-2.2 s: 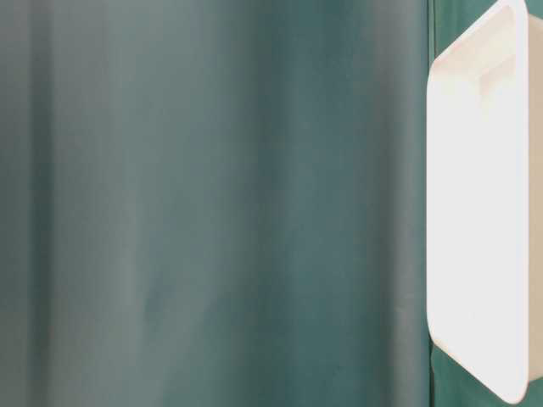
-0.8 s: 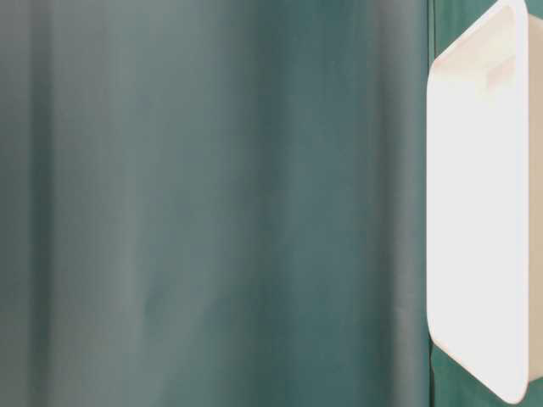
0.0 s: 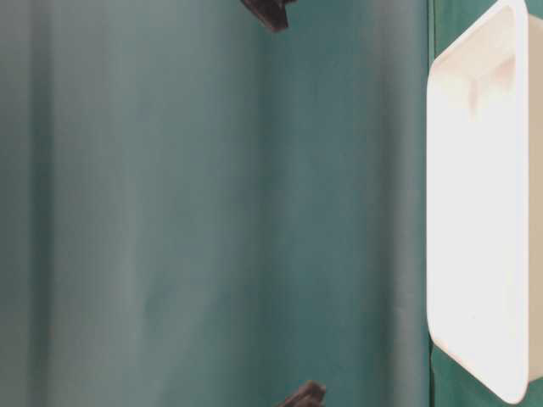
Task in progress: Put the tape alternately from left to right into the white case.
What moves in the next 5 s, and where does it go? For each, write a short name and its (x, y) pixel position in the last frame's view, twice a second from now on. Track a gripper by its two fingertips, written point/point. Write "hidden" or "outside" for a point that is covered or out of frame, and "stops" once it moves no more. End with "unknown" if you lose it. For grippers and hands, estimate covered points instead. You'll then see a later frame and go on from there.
robot's left gripper: (307, 391)/outside (346, 360)/(347, 371) (362, 357)/(366, 364) (361, 357)/(365, 363) (362, 356)/(366, 363) (362, 357)/(366, 363) (362, 357)/(366, 364) (363, 358)/(368, 365) (377, 369)/(384, 377) (380, 371)/(387, 380) (386, 376)/(395, 385)
robot's right gripper: outside/(284, 18) (339, 56)/(333, 74) (366, 86)/(356, 98) (367, 87)/(356, 98) (373, 79)/(363, 93) (400, 41)/(388, 75) (404, 15)/(391, 67) (509, 27)/(465, 94) outside outside outside

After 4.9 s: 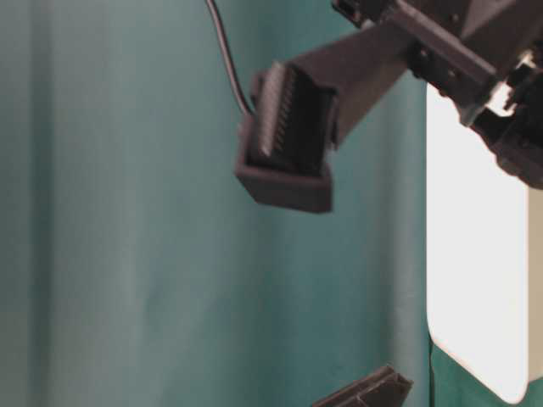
white tape roll: hidden hidden hidden hidden hidden hidden (541, 270) (473, 282) (454, 306) (486, 303) (517, 300)
robot's left gripper: (384, 374)/(392, 383) (389, 378)/(399, 388) (392, 380)/(402, 391) (395, 383)/(406, 394) stops
robot's right gripper: outside outside outside outside outside outside outside (467, 283)/(462, 279) (461, 326)/(456, 321) (467, 323)/(463, 318) (485, 334)/(453, 301)

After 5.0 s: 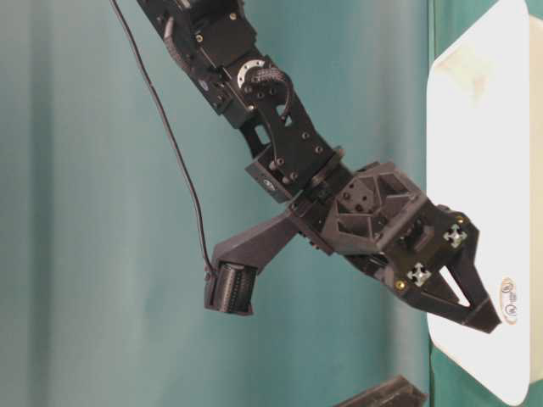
robot's left gripper: (396, 384)/(407, 396) (396, 384)/(407, 396) (396, 384)/(407, 397) (399, 387)/(411, 400) (402, 388)/(414, 405) outside outside (516, 352)/outside outside outside outside
robot's right gripper: (485, 334)/(453, 301) (493, 332)/(460, 299) (478, 256)/(443, 243) (487, 149)/(450, 161) (475, 114)/(442, 136) (474, 114)/(441, 136) (484, 106)/(449, 129) (484, 106)/(449, 129) (499, 103)/(461, 127) stops

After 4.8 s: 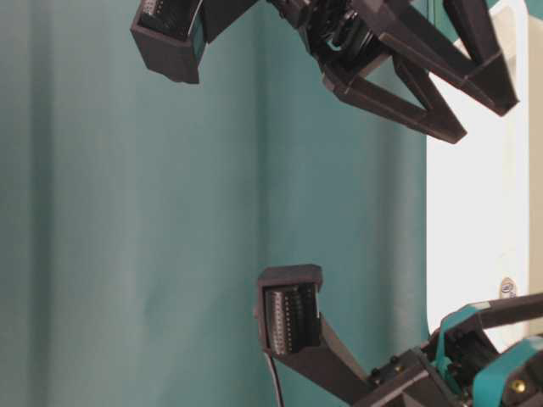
black tape roll: hidden hidden hidden hidden (493, 260) (458, 239) (434, 213) (454, 202) (482, 193) (491, 185) (493, 185)
robot's left gripper: outside outside outside outside (537, 253)/outside (448, 234)/(461, 236) (437, 202)/(449, 201) (432, 195)/(443, 193) (423, 200)/(463, 190) (423, 203)/(463, 194) (419, 243)/(464, 252)

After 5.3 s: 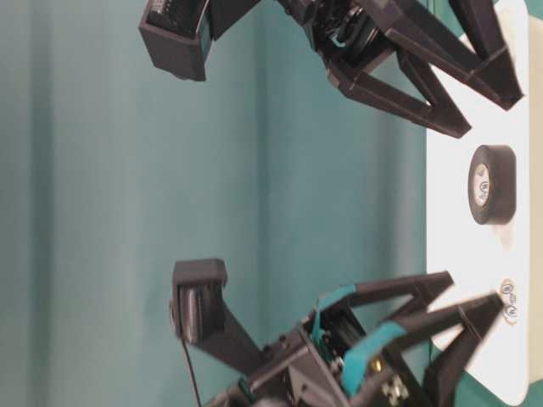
robot's left gripper: (435, 272)/(489, 299) (465, 336)/(522, 381) (462, 337)/(518, 382) stops
robot's right gripper: (506, 97)/(467, 121) (506, 97)/(467, 121) (507, 96)/(468, 121) (530, 77)/(484, 112) outside/(537, 75) outside outside outside outside outside outside

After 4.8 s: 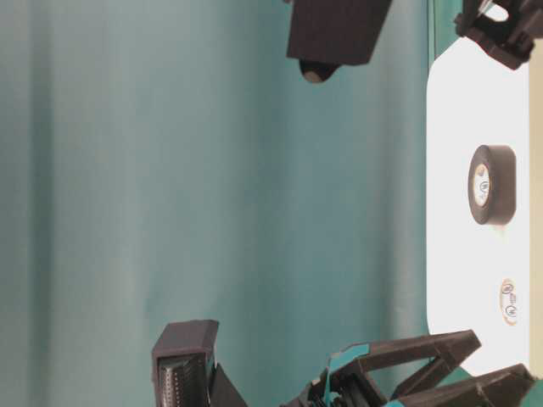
blue tape roll: hidden hidden hidden (540, 72) (495, 77) (463, 81) (461, 79) (485, 102) (499, 116) stops
robot's right gripper: outside outside outside (541, 57)/(533, 62) (465, 79)/(461, 80) (436, 82)/(433, 81) (441, 81)/(438, 79) (449, 78)/(440, 75) (465, 74)/(439, 67) (479, 72)/(448, 74) (515, 46)/(471, 70)

